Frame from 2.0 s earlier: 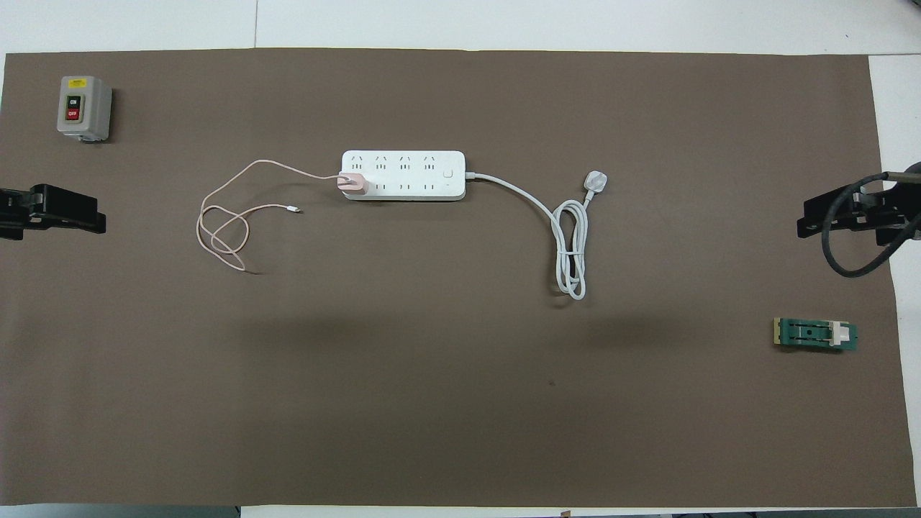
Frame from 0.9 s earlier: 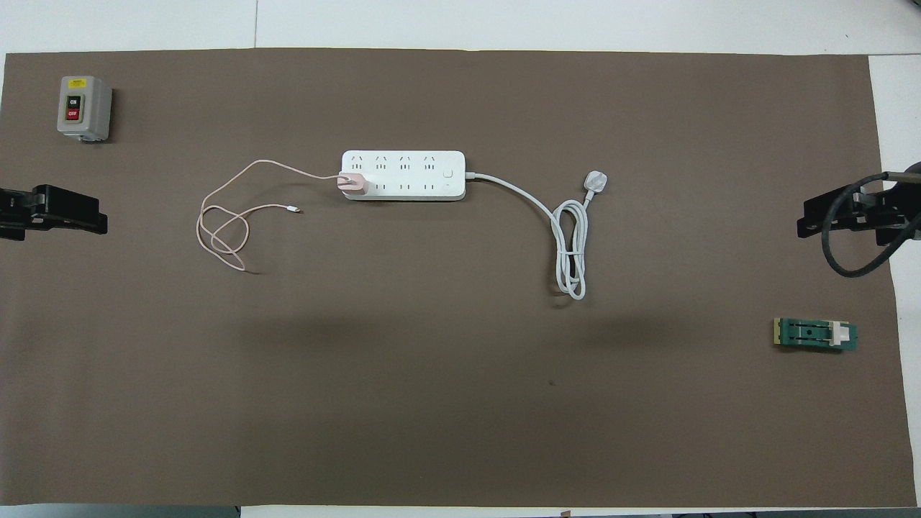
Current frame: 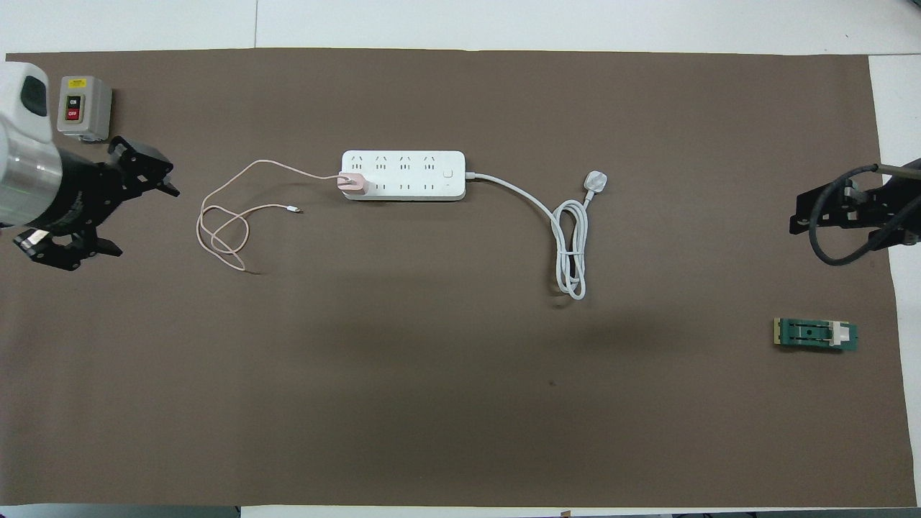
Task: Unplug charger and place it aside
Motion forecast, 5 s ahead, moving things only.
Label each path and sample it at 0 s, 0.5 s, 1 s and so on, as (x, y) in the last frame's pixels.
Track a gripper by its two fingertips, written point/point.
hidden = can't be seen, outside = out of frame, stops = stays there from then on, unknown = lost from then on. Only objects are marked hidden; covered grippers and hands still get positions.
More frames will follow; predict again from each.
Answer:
robot's left gripper: (168, 191)/(115, 246) (276, 152)/(254, 209) (311, 128)/(302, 180) (323, 122)/(318, 175) (335, 132)/(330, 183) (347, 147)/(341, 198) (350, 156)/(345, 206) (350, 161)/(345, 210) (357, 174)/(354, 202) (356, 175)/(354, 192) (356, 175)/(354, 192)
robot's right gripper: (869, 241)/(795, 226) (726, 263)/(680, 205) (639, 252)/(621, 193) (584, 262)/(580, 206) (540, 248)/(541, 196) (513, 223)/(506, 171) (490, 215)/(485, 164) (472, 205)/(468, 155) (466, 196)/(462, 147) (458, 197)/(454, 147) (454, 198)/(451, 150)

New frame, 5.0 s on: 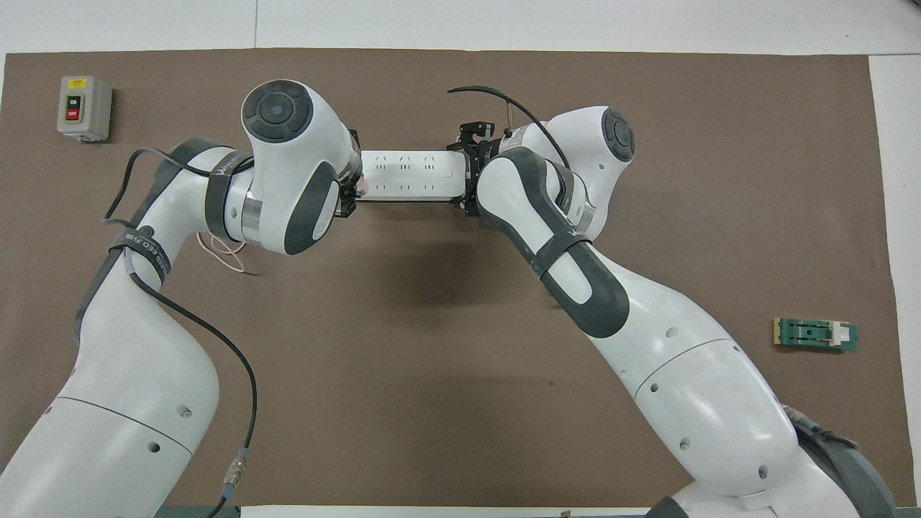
pink charger with cable: (351, 183) (351, 183) (351, 183) (333, 172) (287, 167) (216, 183) (166, 225) (185, 263) (193, 267) (204, 259) (204, 259)
robot's left gripper: (356, 175)/(354, 192) (356, 176)/(354, 192) (356, 175)/(354, 192) (342, 165)/(340, 183) (292, 159)/(285, 178) (226, 180)/(208, 191) (178, 231)/(158, 234) (198, 262)/(180, 265) (168, 274)/(131, 280) (118, 252)/(59, 263) (78, 232)/(11, 249)
robot's right gripper: (454, 198)/(451, 150) (453, 197)/(450, 152) (453, 197)/(450, 152) (453, 197)/(450, 152) (453, 197)/(450, 151) (451, 197)/(447, 148) (504, 187)/(493, 133) (622, 197)/(584, 148) (751, 192)/(687, 168) (792, 204)/(724, 190) (813, 232)/(743, 217)

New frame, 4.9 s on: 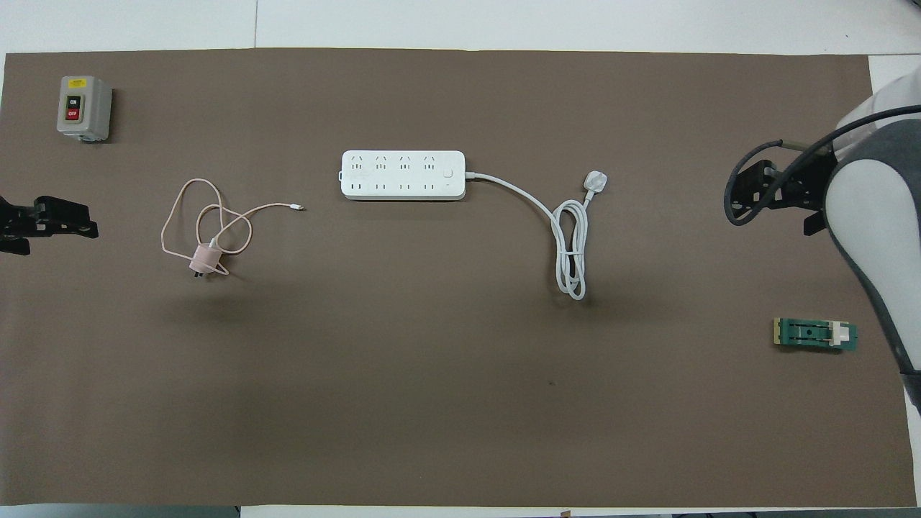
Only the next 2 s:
robot's left gripper: (87, 230)/(22, 247) (42, 245)/outside (82, 258)/(2, 269) (97, 245)/(17, 253) (111, 238)/(32, 244)
robot's right gripper: (806, 228)/(736, 213) (807, 221)/(738, 209) (814, 226)/(745, 214) (819, 227)/(750, 214) (821, 217)/(753, 203)

